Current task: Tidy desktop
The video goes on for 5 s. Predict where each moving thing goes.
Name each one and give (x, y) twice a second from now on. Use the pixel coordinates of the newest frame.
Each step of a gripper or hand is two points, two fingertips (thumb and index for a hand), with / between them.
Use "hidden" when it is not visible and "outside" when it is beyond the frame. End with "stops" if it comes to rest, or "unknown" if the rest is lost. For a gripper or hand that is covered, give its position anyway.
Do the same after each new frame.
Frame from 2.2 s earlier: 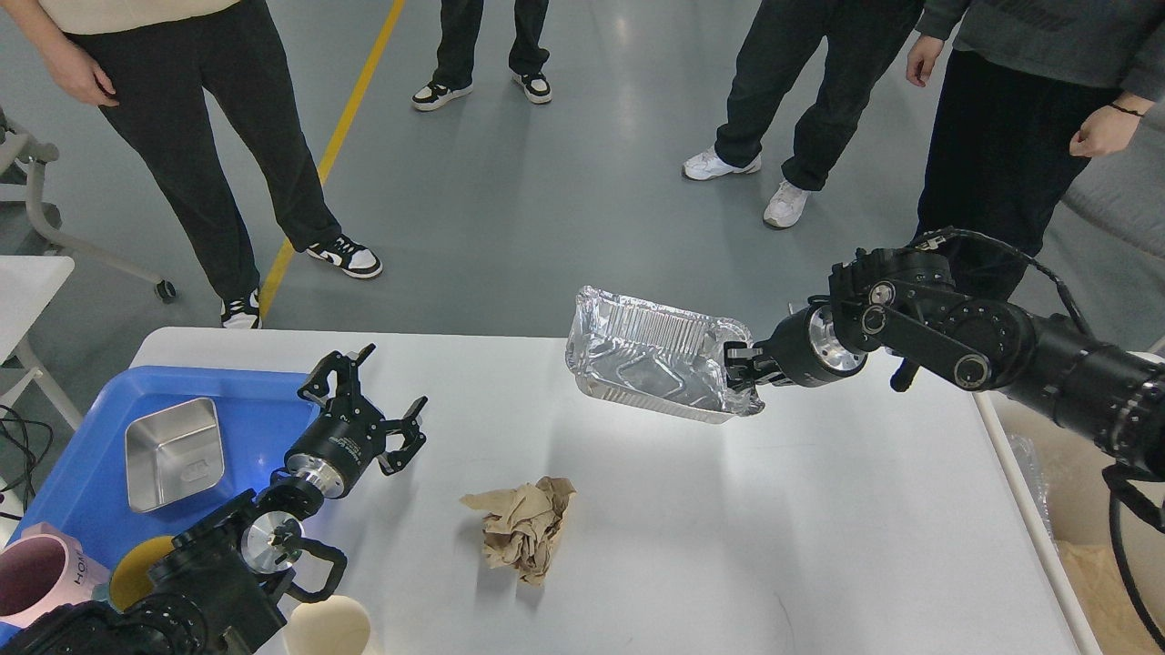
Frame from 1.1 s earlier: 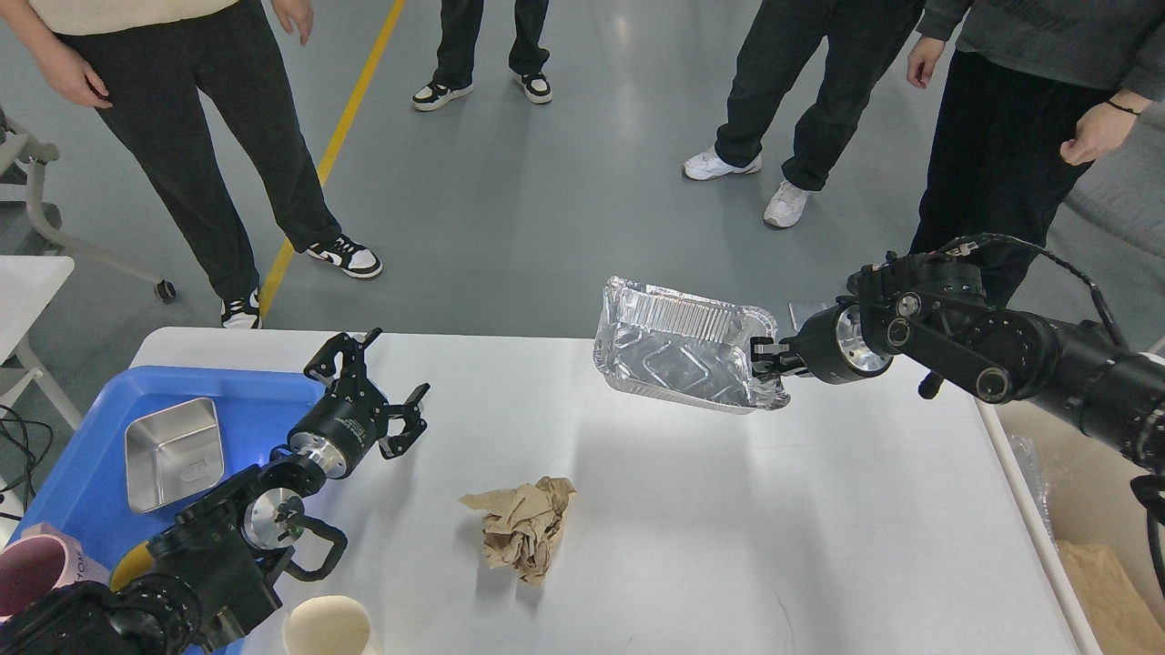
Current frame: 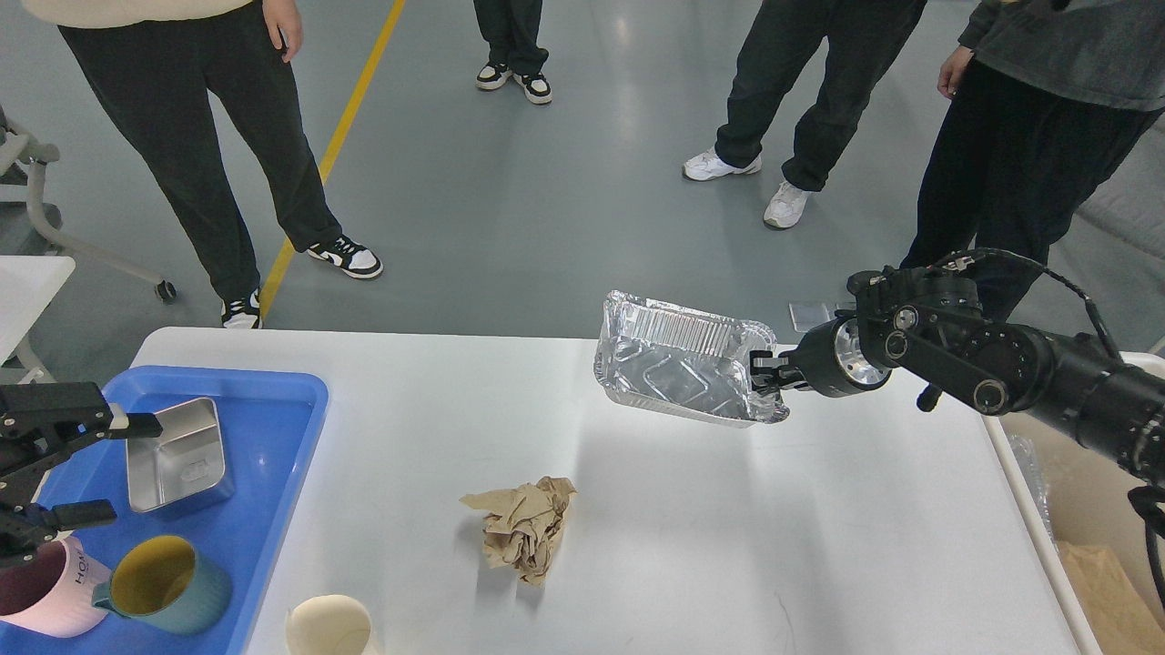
aluminum foil tray: (688, 358) (687, 358) (684, 356) (685, 355) (690, 354) (698, 347) (712, 335) (720, 334) stops
white paper cup: (331, 635) (331, 635) (331, 635) (331, 635) (331, 635) (331, 635) (331, 635) (333, 636) (338, 637) (344, 638) (355, 605)
hand (gray sleeve, black bracelet) on the right: outside (973, 141)/(959, 167) (836, 163)/(833, 191) (750, 247)/(745, 279) (652, 190)/(621, 239) (584, 302)/(589, 331) (596, 444)/(610, 475) (596, 613)/(619, 633) (606, 549)/(620, 556) (631, 275)/(612, 300) (816, 240)/(816, 252)
robot's left gripper: (163, 428)/(119, 506) (186, 491)/(116, 544) (283, 561)/(205, 563) (294, 611)/(219, 594) (319, 610)/(246, 590) (321, 603)/(248, 585) (323, 610)/(250, 594) (349, 617)/(283, 598) (361, 621)/(313, 604) (335, 618)/(334, 617) (334, 609)/(333, 608)
robot's right gripper: (750, 381)/(750, 381) (748, 380)/(748, 380) (746, 379)/(746, 379) (745, 377)/(745, 377) (750, 377)/(750, 377) (761, 365)/(761, 365) (780, 356)/(780, 356) stops

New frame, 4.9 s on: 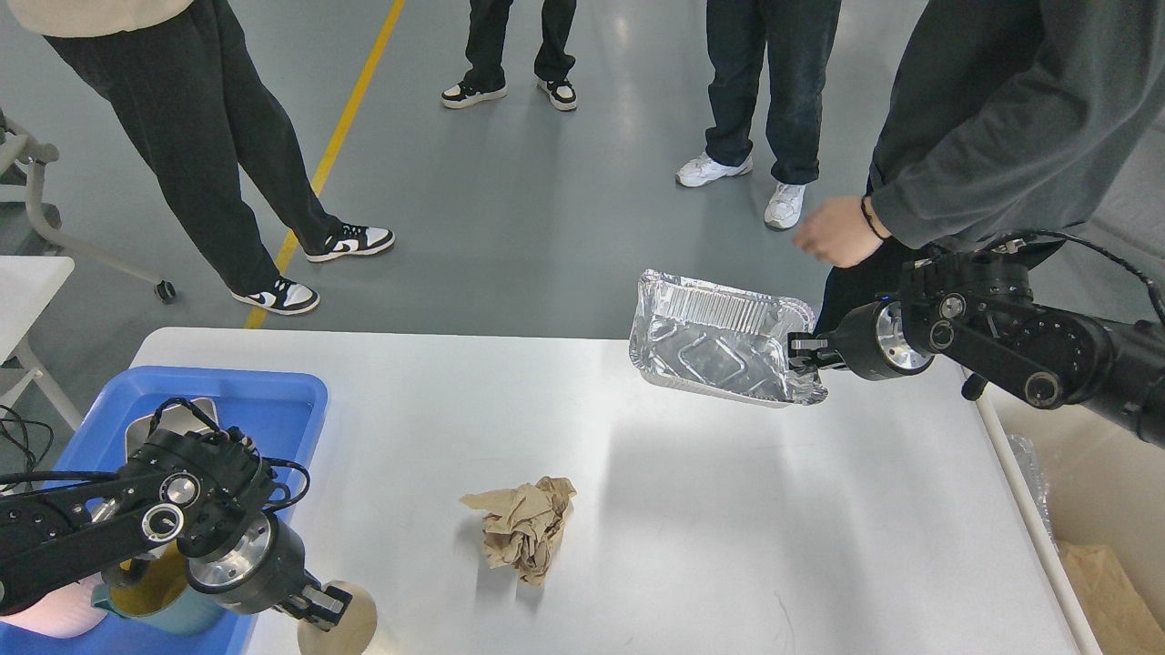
white paper cup: (348, 630) (380, 521) (521, 324) (611, 195) (664, 203) (697, 254) (700, 289) (729, 318) (746, 320) stops
hand (gray sleeve, black bracelet) on the right: (801, 233)/(797, 246) (868, 264)/(880, 276) (817, 223)/(829, 237) (797, 213)/(811, 226) (828, 246)/(826, 263) (864, 261)/(855, 276) (810, 247)/(806, 265) (708, 258)/(715, 280) outside outside outside
robot's left gripper: (333, 614)/(332, 614) (369, 500)/(367, 499) (501, 306)/(499, 305) (594, 174)/(591, 174) (638, 210)/(635, 211) (688, 279)/(684, 281) (667, 298)/(662, 301) (713, 307)/(674, 326) (756, 274)/(689, 311) (814, 196)/(741, 244) (806, 185)/(728, 229)

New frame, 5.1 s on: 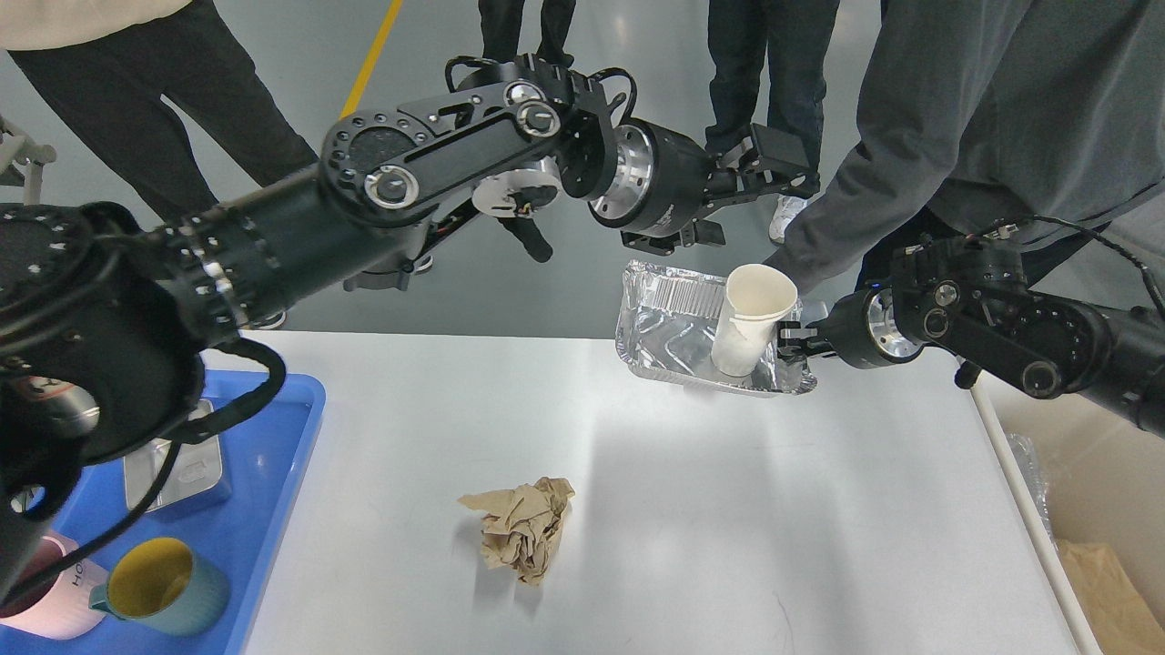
white paper cup: (752, 318) (752, 319) (753, 320) (755, 322) (757, 325) (757, 322) (757, 319) (757, 310) (770, 311) stops
hand (gray sleeve, black bracelet) on the right: outside outside outside outside (770, 269)/(774, 302) (843, 278)/(855, 292) (887, 247)/(898, 261) (908, 239)/(918, 257) (894, 258)/(909, 269) (864, 252)/(875, 258) (744, 202)/(709, 205)
robot's left gripper: (797, 193)/(719, 236) (373, 229)/(312, 268) (230, 342)/(178, 379) (222, 354)/(170, 393) (221, 358)/(169, 397) (222, 360)/(168, 398) (233, 372)/(179, 407) (524, 481)/(465, 476) (542, 511)/(482, 505) (548, 534)/(501, 527) (524, 535)/(519, 534)

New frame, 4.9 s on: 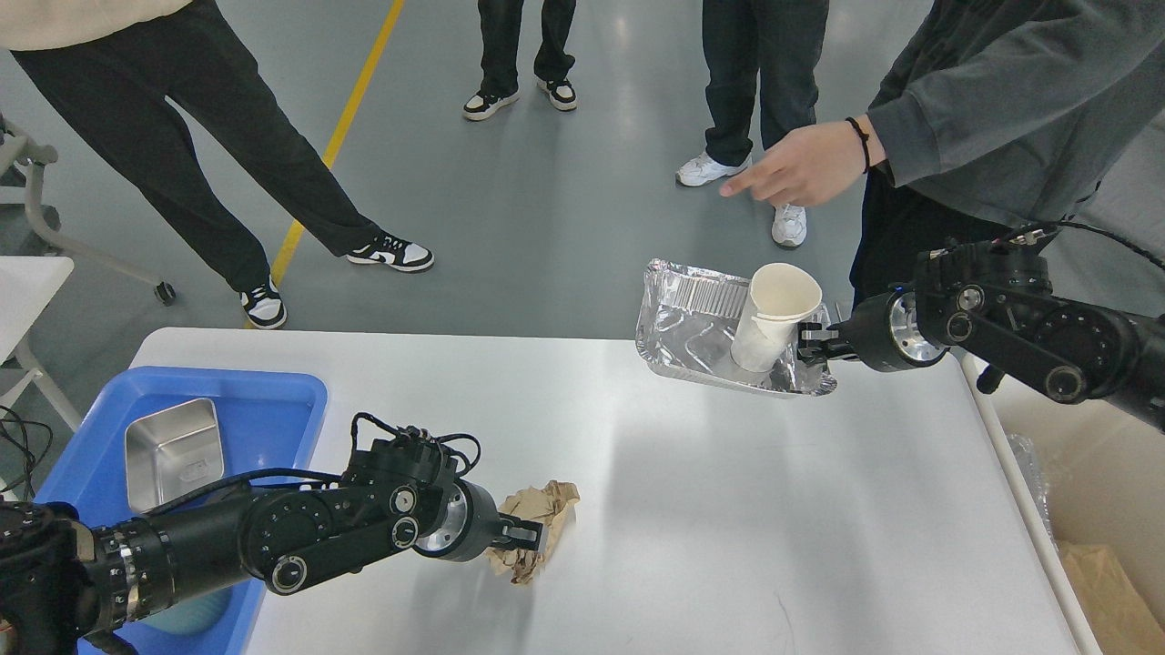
crumpled brown paper: (530, 528) (526, 519) (520, 509) (587, 352) (629, 286) (616, 242) (664, 288) (687, 289) (683, 286) (714, 324) (716, 327)
hand (gray sleeve, black bracelet) on the right: (754, 189)/(721, 191) (681, 279)/(631, 296) (739, 120)/(747, 146) (873, 243)/(883, 256) (833, 108)/(844, 129) (813, 132)/(813, 150) (810, 170)/(779, 198) (852, 235)/(864, 252) (921, 251)/(934, 264) (916, 239)/(930, 255) (918, 252)/(933, 266)
hand (gray sleeve) on the left: outside outside (863, 184)/(859, 191) outside outside outside outside outside (884, 140)/(881, 148) (872, 155)/(865, 158) (864, 162)/(856, 165)
robot's left gripper: (527, 535)/(516, 533) (527, 523)/(525, 523) (522, 519)/(519, 519) (593, 344)/(588, 343) (639, 278)/(634, 277) (609, 239)/(604, 238) (667, 286)/(662, 286) (692, 289)/(688, 290) (702, 279)/(656, 287) (716, 256)/(643, 274) (716, 253)/(643, 272)

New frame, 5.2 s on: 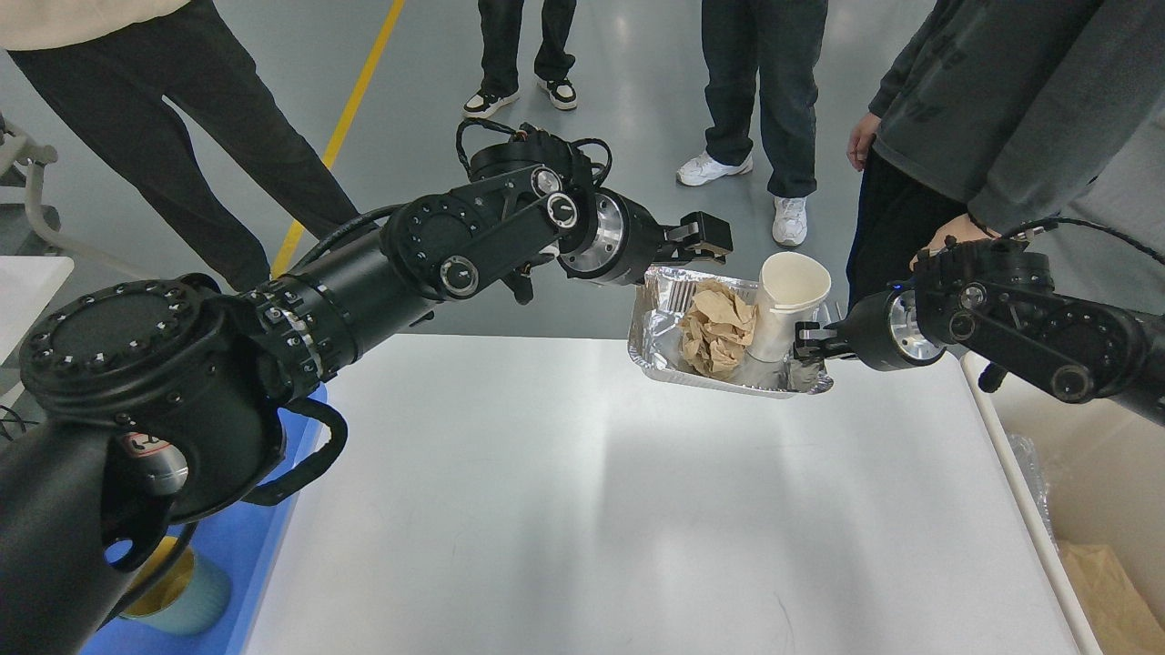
aluminum foil tray: (728, 329) (728, 329) (826, 327) (958, 327) (1075, 410) (1119, 484) (1067, 542) (1077, 528) (1102, 434) (1097, 301) (1028, 189)
white paper cup: (786, 306) (786, 306) (892, 309) (1030, 316) hidden hidden (1081, 553) (1081, 533) (1105, 475) hidden (1045, 204)
crumpled brown paper: (717, 327) (715, 327) (816, 323) (945, 319) (1069, 401) (1118, 477) (1038, 517) (1034, 497) (1055, 419) (1063, 291) (997, 169)
hand (gray sleeve, black bracelet) on the right: (919, 257)/(934, 269) (935, 248)/(948, 260) (978, 251)/(992, 267) (1036, 256)/(1052, 276) outside outside (1105, 468)/(1098, 488) (1105, 489)/(1112, 513) (1119, 428)/(1129, 449) outside (1090, 207)/(1072, 238)
hand (gray sleeve) on the left: (861, 164)/(854, 167) (847, 164)/(839, 166) (840, 160)/(831, 163) (837, 158)/(827, 162) (913, 165)/(902, 169) (999, 176)/(989, 181) (1050, 166)/(1037, 173) (1074, 158)/(1063, 164) (1024, 181)/(1014, 192) (1006, 158)/(992, 173) (1001, 109)/(981, 124)
robot's left gripper: (716, 253)/(643, 272) (696, 122)/(641, 182) (385, 193)/(421, 261) (373, 205)/(417, 268) (378, 219)/(421, 281) (382, 245)/(424, 305) (375, 260)/(416, 320) stops
robot's right gripper: (791, 348)/(791, 348) (791, 347)/(791, 347) (850, 334)/(850, 334) (1046, 377)/(1046, 377) outside outside outside outside outside (1089, 271)/(1035, 330) unknown

